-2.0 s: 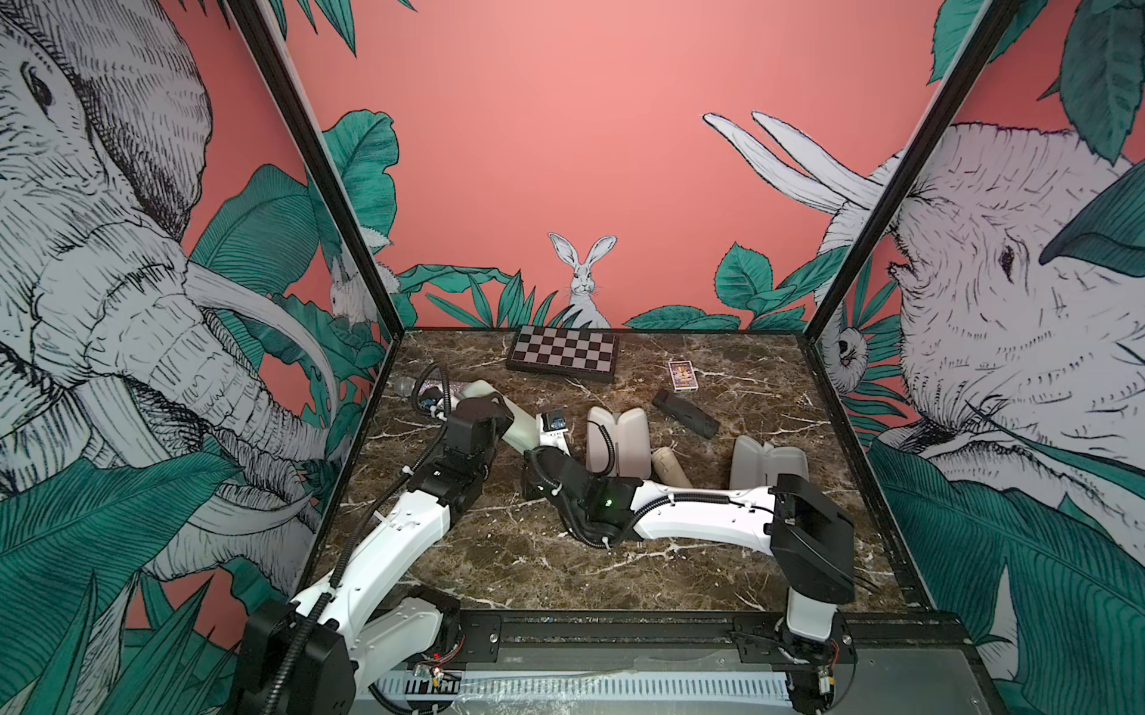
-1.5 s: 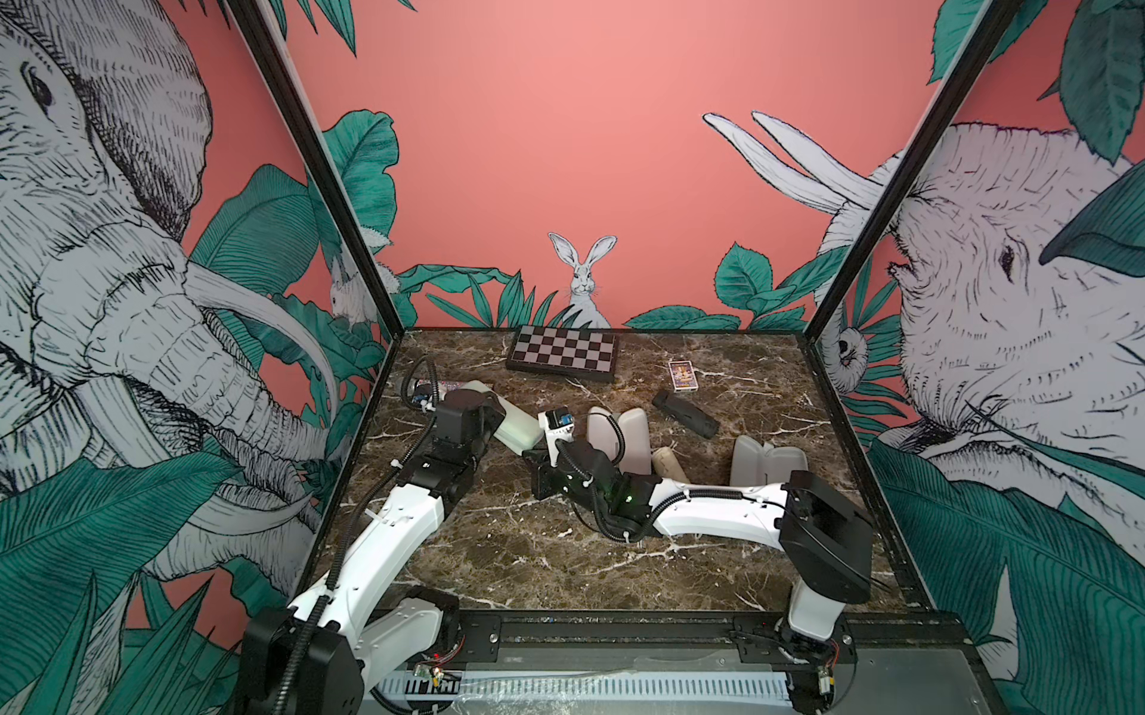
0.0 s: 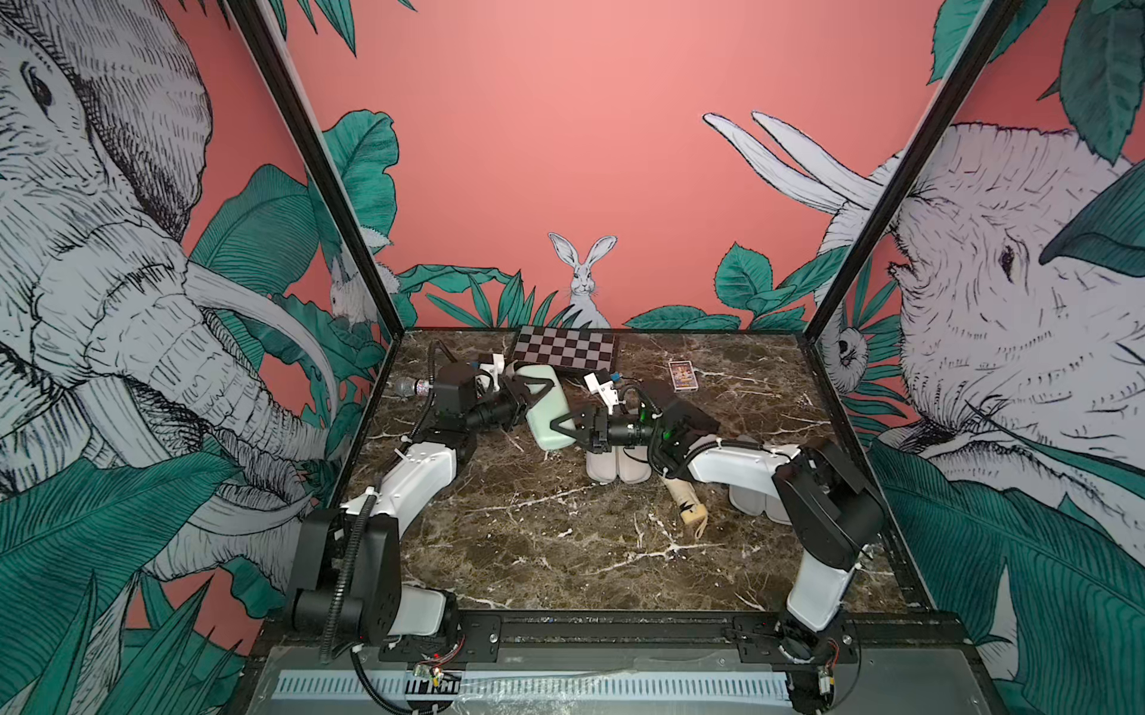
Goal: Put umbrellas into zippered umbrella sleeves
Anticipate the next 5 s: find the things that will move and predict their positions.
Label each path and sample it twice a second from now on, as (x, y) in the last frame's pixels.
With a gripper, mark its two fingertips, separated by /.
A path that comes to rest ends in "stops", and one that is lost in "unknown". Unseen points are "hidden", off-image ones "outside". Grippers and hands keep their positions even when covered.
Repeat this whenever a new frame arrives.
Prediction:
mint green zippered umbrella sleeve: (546, 408) (544, 414) (542, 418) (538, 415) (536, 415) (534, 414) (536, 415) (541, 430) (545, 453) (536, 472) (508, 484)
robot's left gripper: (548, 394)/(552, 384) (546, 411)/(552, 395) (546, 420)/(549, 411) (540, 417)/(544, 407) (540, 417)/(544, 406) (541, 415)/(544, 404) (541, 414)/(544, 404) (543, 420)/(547, 410) (555, 434)/(560, 426) (527, 477)/(538, 456) (486, 471)/(512, 447)
robot's right gripper: (551, 426)/(558, 437) (549, 430)/(550, 436) (551, 428)/(556, 441) (542, 474)/(561, 469) (533, 463)/(548, 457) (539, 454)/(550, 450) (550, 450)/(550, 450) (570, 446)/(570, 446) (577, 454)/(577, 454) (565, 488)/(565, 488) (520, 509)/(520, 509)

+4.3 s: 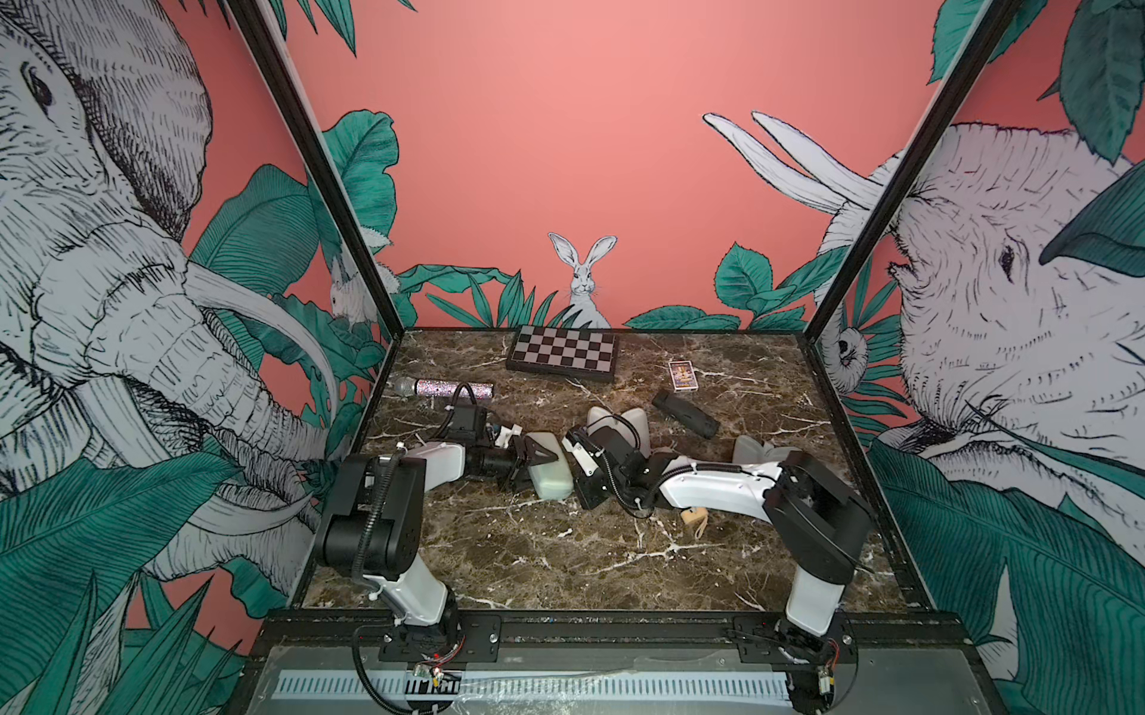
mint green zippered umbrella sleeve: (547, 467) (519, 479) (512, 477) (519, 465) (525, 454) (526, 455) (519, 466) stops
robot's left gripper: (546, 475)/(556, 457) (483, 471)/(508, 442) (494, 464)/(506, 454) (504, 492)/(510, 485) (514, 482)/(520, 478) (511, 479)/(517, 474) (489, 498)/(512, 480) (474, 514)/(500, 489) (485, 507)/(503, 488) stops
robot's right gripper: (571, 484)/(571, 484) (544, 493)/(545, 493) (519, 504)/(519, 504) (526, 499)/(526, 499) (548, 449)/(548, 449) (565, 463)/(572, 460) (536, 403)/(551, 403) (527, 472)/(546, 459) (522, 499)/(538, 485) (517, 501)/(531, 488) (512, 499)/(524, 487)

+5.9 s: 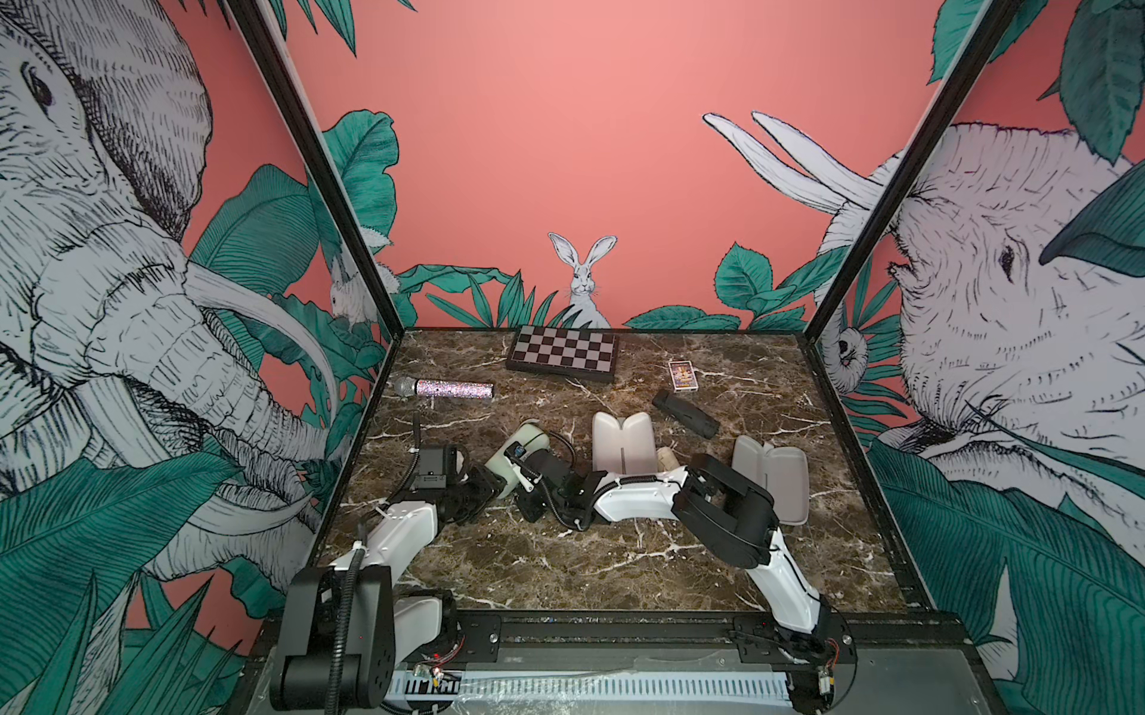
robot's left gripper: (489, 501)/(504, 485) (491, 500)/(505, 486) (475, 484)/(498, 461) (487, 499)/(511, 475) (501, 496)/(517, 473) (508, 481)/(517, 468) (508, 476)/(516, 466) (505, 474)/(512, 466) (504, 479)/(512, 469) (510, 494)/(526, 477) (517, 489)/(532, 472)
robot's right gripper: (517, 490)/(517, 489) (552, 446)/(552, 446) (556, 473)/(556, 473) (528, 500)/(528, 500) (518, 512)/(519, 512) (528, 506)/(528, 506) (540, 488)/(540, 488) (584, 467)/(584, 467) (544, 488)/(558, 481) (533, 504)/(556, 498) (523, 511)/(549, 506)

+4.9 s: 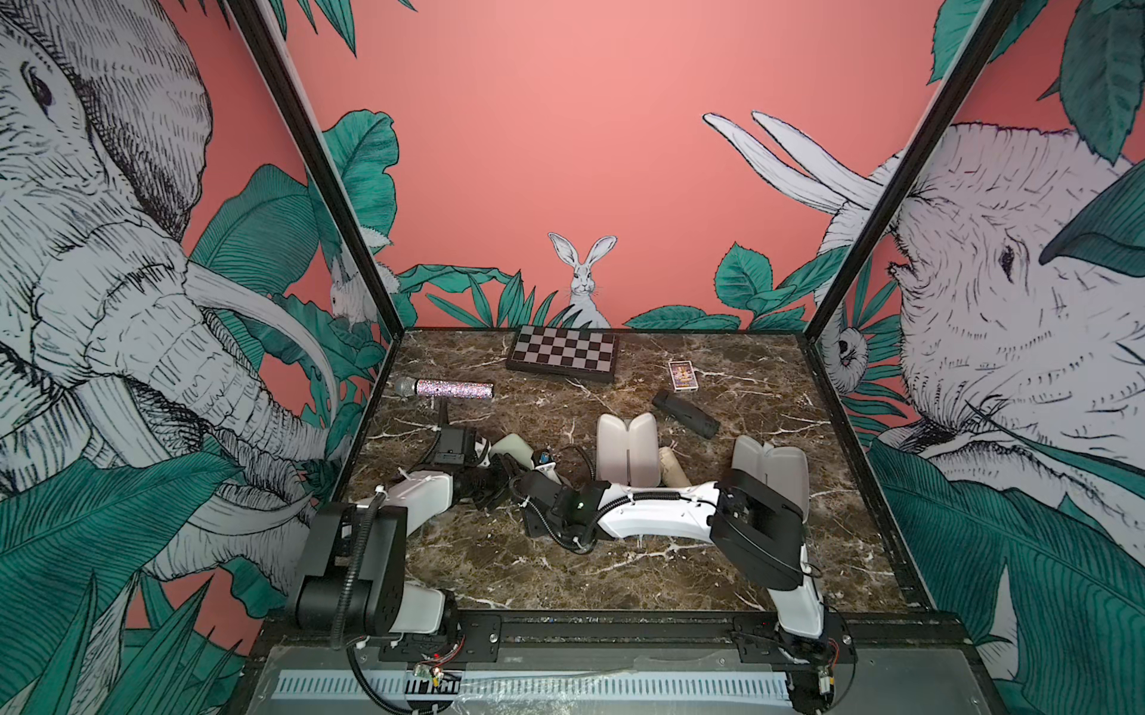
mint green zippered umbrella sleeve: (524, 463) (531, 458) (533, 456) (535, 457) (537, 454) (537, 450) (536, 447) (535, 442) (534, 437) (533, 433) (539, 442)
robot's left gripper: (514, 491)/(530, 474) (523, 487)/(536, 470) (526, 489)/(538, 472) (513, 489)/(528, 471) (528, 457)/(541, 443) (531, 453)/(544, 441) (529, 455)/(542, 443) (517, 473)/(530, 459) (513, 477)/(532, 452) (518, 452)/(531, 428) (523, 440)/(531, 424)
robot's right gripper: (523, 513)/(548, 507) (530, 500)/(554, 498) (554, 494)/(568, 492) (559, 498)/(579, 491) (550, 495)/(568, 486) (552, 481)/(567, 477) (567, 478)/(567, 478) (593, 464)/(593, 464) (545, 437)/(568, 431) (544, 423)/(569, 421) (537, 434)/(554, 439)

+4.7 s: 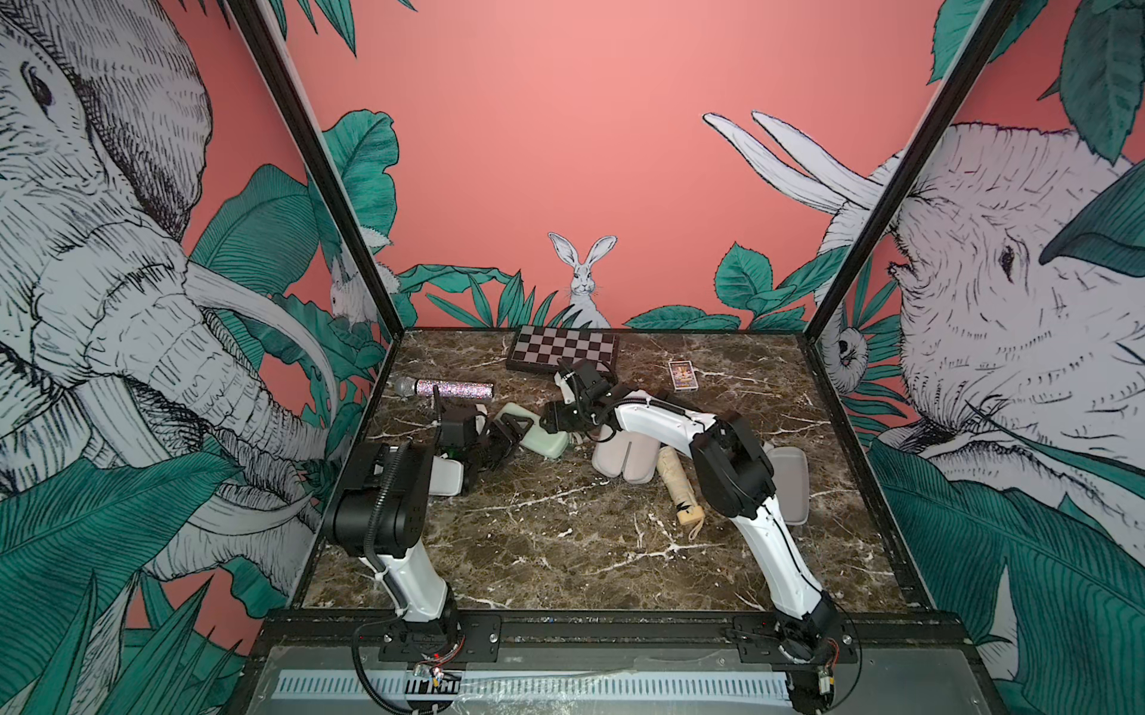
mint green zippered umbrella sleeve: (533, 431) (541, 447) (543, 451) (540, 444) (537, 434) (538, 416) (534, 400) (532, 399) (522, 399) stops
robot's left gripper: (519, 444)/(532, 423) (528, 447)/(532, 435) (533, 448)/(535, 439) (527, 446)/(533, 423) (534, 425)/(536, 416) (518, 399)/(528, 393) (521, 377)/(535, 374) (519, 378)/(533, 373) (513, 383)/(526, 377) (499, 382)/(510, 375) (499, 384)/(508, 375)
robot's right gripper: (539, 424)/(562, 424) (534, 447)/(550, 454) (540, 450)/(551, 459) (539, 443)/(545, 451) (540, 435)/(547, 446) (545, 470)/(564, 470) (536, 464)/(557, 461) (528, 447)/(545, 446) (534, 446)/(540, 445) (536, 447)/(540, 447) (558, 452)/(563, 450)

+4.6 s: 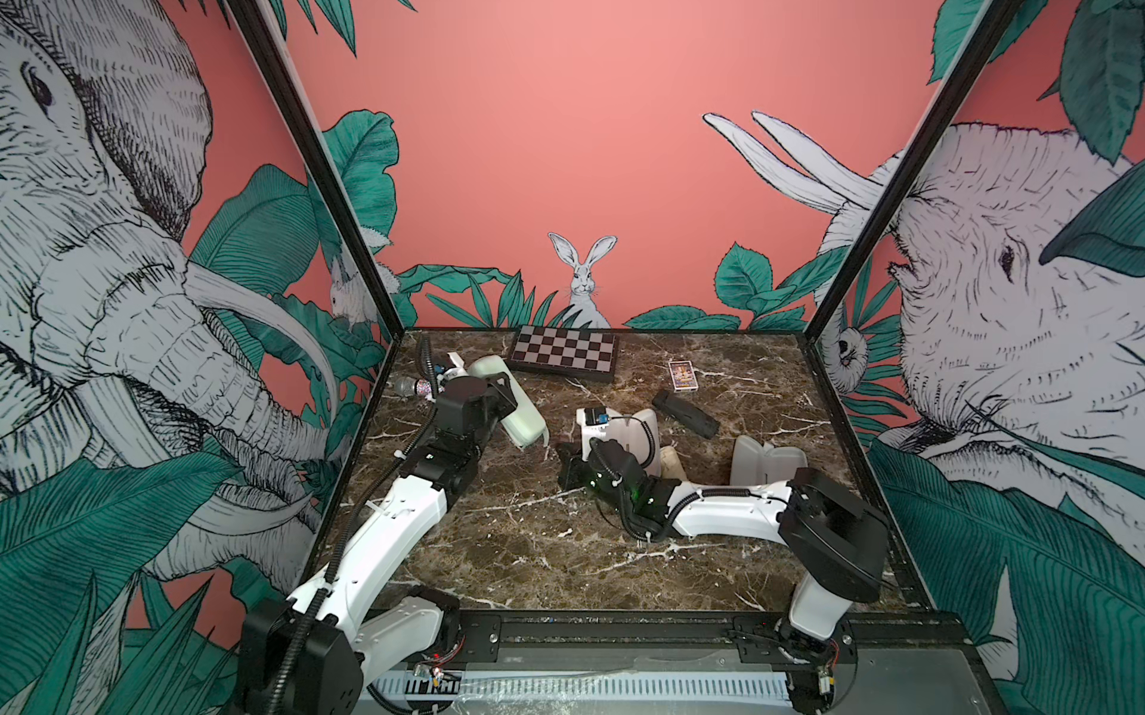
mint green zippered umbrella sleeve: (508, 400) (514, 400) (518, 399) (515, 402) (512, 399) (514, 401) (516, 399) (520, 399) (527, 405) (525, 417) (527, 440)
robot's left gripper: (493, 383)/(503, 375) (501, 382)/(509, 373) (508, 383)/(515, 374) (507, 386)/(514, 378) (503, 385)/(510, 376) (504, 387)/(511, 378) (504, 386)/(510, 377) (517, 384)/(523, 376) (518, 390)/(525, 382) (513, 410)/(519, 401) (533, 427)/(539, 420)
robot's right gripper: (555, 446)/(555, 446) (546, 462)/(558, 458) (528, 464)/(544, 454) (523, 453)/(538, 444) (528, 443)/(532, 441) (534, 445)/(534, 445) (546, 441)/(546, 441) (555, 437)/(555, 437) (568, 435)/(568, 435) (574, 432)/(574, 432) (591, 411)/(606, 406)

